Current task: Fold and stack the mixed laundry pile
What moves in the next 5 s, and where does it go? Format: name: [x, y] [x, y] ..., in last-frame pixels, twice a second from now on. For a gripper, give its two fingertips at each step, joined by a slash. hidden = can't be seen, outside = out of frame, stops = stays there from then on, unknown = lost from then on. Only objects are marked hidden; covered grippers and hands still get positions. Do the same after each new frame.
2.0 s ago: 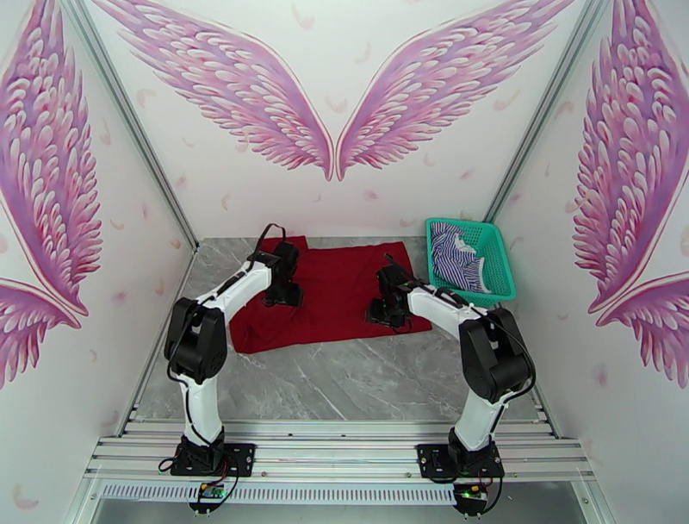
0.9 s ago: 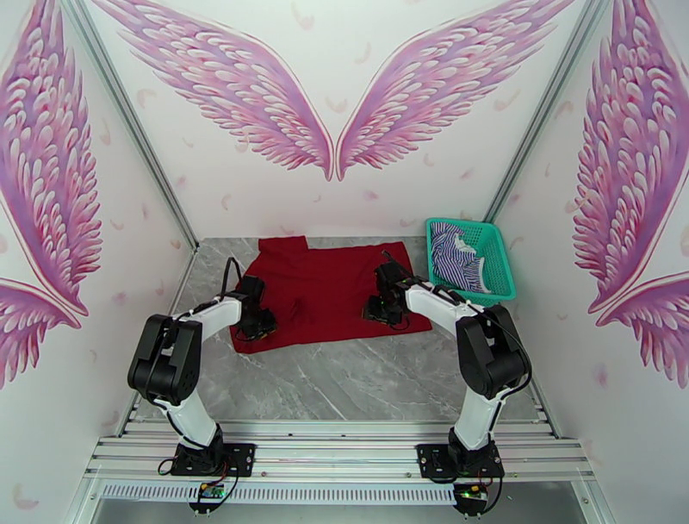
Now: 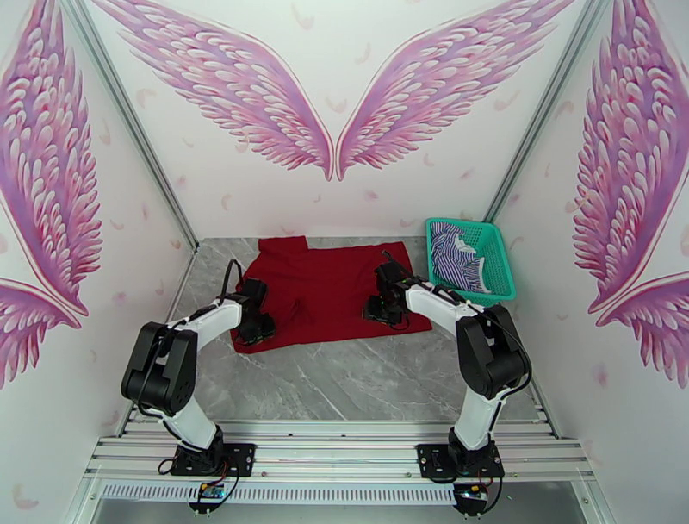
dark red t-shirt: [326, 294] [326, 294] [326, 294] [326, 294] [326, 294] [326, 294] [326, 294] [326, 294] [325, 295] [324, 297] [321, 314]
left gripper: [258, 337]/[263, 335] [260, 336]/[265, 333] [258, 331]/[267, 326] [243, 316]/[269, 302] [238, 306]/[264, 291] [235, 338]/[265, 321] [235, 354]/[262, 337] [244, 348]/[248, 346] [239, 342]/[242, 340] [237, 344]/[240, 342] [227, 365]/[233, 360]
right gripper: [363, 316]/[388, 323] [363, 316]/[388, 323] [363, 316]/[388, 323] [363, 314]/[388, 322] [365, 311]/[391, 318] [402, 315]/[427, 326] [412, 314]/[435, 329] [417, 321]/[428, 329] [422, 331]/[425, 333] [420, 333]/[423, 335] [423, 354]/[429, 358]

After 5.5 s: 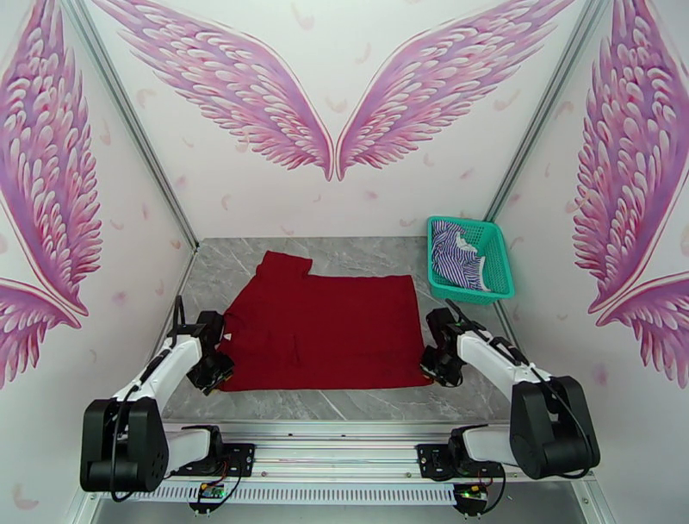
left gripper: [216, 386]/[226, 378] [221, 335]/[245, 323] [234, 281]/[259, 275] [242, 273]/[267, 267] [247, 270]/[273, 264] [243, 273]/[269, 266] [243, 275]/[265, 270] [251, 273]/[264, 269] [258, 271]/[263, 269] [258, 265]/[261, 263] [254, 271]/[257, 269]
right gripper: [425, 375]/[434, 381] [409, 325]/[432, 337] [398, 281]/[421, 291] [400, 275]/[420, 284] [410, 275]/[427, 285] [396, 275]/[416, 286] [402, 276]/[411, 281] [403, 276]/[409, 280] [404, 276]/[407, 278] stops

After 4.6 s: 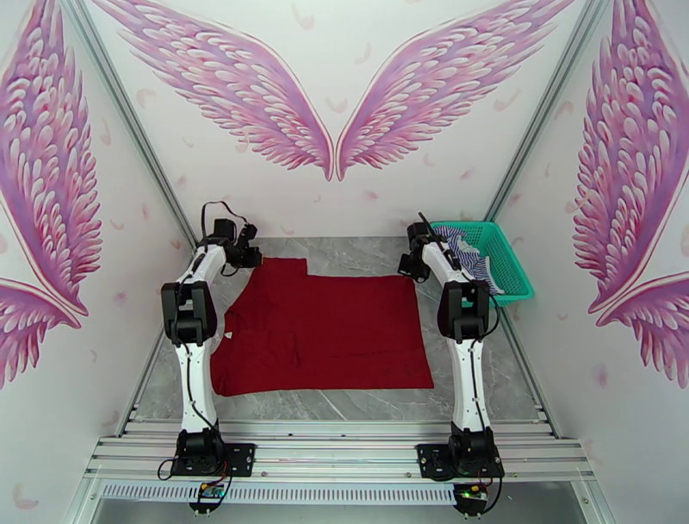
left gripper: [257, 264]/[261, 262] [253, 273]/[256, 271] [257, 276]/[267, 273] [261, 279]/[278, 275] [269, 286]/[291, 281] [285, 294]/[300, 291] [290, 290]/[295, 289] [286, 293]/[290, 292] [278, 316]/[284, 313] [262, 314]/[278, 306] [251, 308]/[275, 298]
right gripper: [406, 275]/[409, 277] [409, 275]/[412, 277] [410, 289]/[413, 291] [411, 303]/[415, 305] [409, 313]/[418, 317] [402, 312]/[424, 320] [402, 311]/[424, 319] [403, 307]/[425, 318] [402, 309]/[426, 322] stops

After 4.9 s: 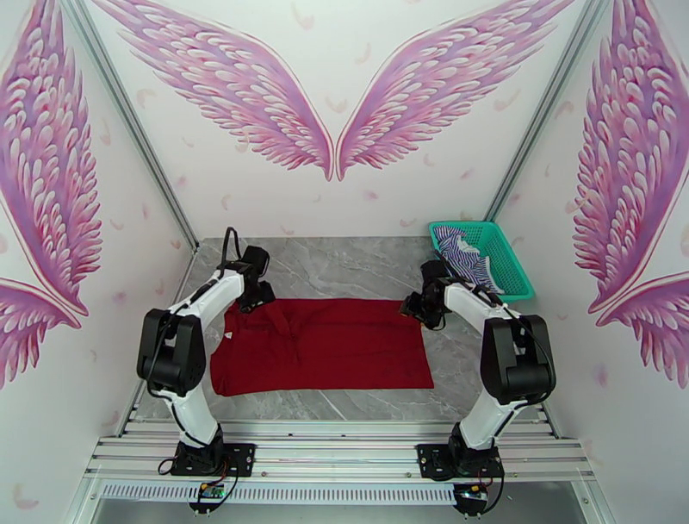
left gripper: [249, 312]/[272, 301] [258, 301]/[277, 295] [262, 298]/[266, 295] [250, 325]/[254, 322] [239, 345]/[246, 341] [235, 338]/[255, 325] [239, 331]/[256, 322] [245, 326]/[252, 323] [237, 324]/[251, 316] [230, 330]/[254, 317] [231, 336]/[256, 324]

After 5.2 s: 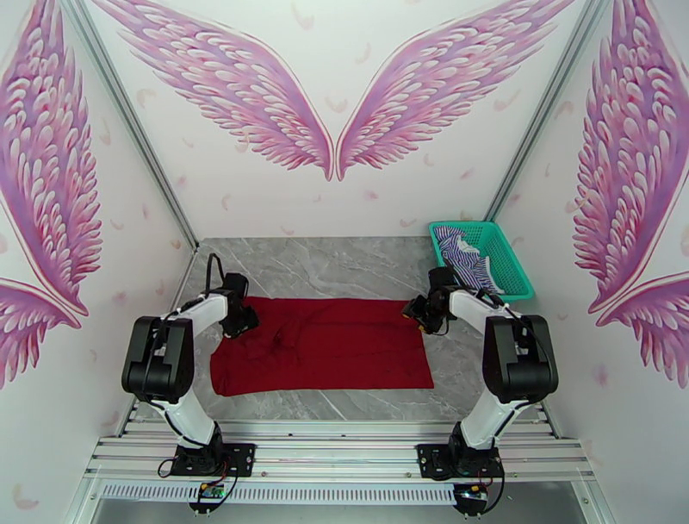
left gripper: [231, 336]/[256, 326] [243, 331]/[249, 328] [240, 326]/[244, 323] [240, 327]/[244, 324] [243, 332]/[247, 329] [246, 337]/[251, 334] [242, 335]/[247, 333] [233, 329]/[238, 327] [222, 339]/[243, 331] [227, 331]/[253, 323] [237, 317]/[256, 311]
right gripper: [404, 315]/[423, 330] [406, 317]/[422, 329] [413, 317]/[417, 320] [416, 313]/[420, 315] [416, 315]/[419, 317] [415, 316]/[418, 318] [415, 317]/[418, 319] [415, 316]/[418, 318] [408, 316]/[427, 326] [411, 317]/[433, 326] [403, 311]/[425, 320]

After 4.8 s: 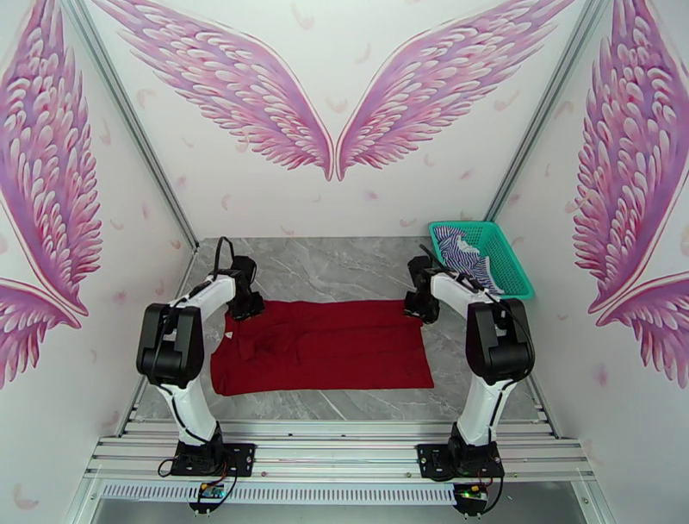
dark red t-shirt: [320, 345] [320, 345] [321, 344] [322, 344] [322, 344] [327, 322] [329, 309] [326, 310] [323, 314] [323, 314] [316, 331]
left gripper: [237, 320]/[262, 313] [236, 311]/[248, 308] [230, 303]/[242, 297] [229, 316]/[250, 304] [236, 359]/[261, 345] [245, 313]/[264, 300] [255, 282]/[272, 269] [261, 273]/[278, 257] [258, 273]/[276, 259] [229, 293]/[247, 279] [230, 285]/[247, 271]
right gripper: [405, 313]/[426, 321] [400, 309]/[422, 317] [400, 305]/[422, 313] [400, 302]/[422, 312] [390, 305]/[415, 315] [390, 303]/[413, 312] [386, 317]/[409, 323] [374, 345]/[399, 350] [369, 347]/[396, 348] [347, 370]/[371, 361] [311, 405]/[332, 392]

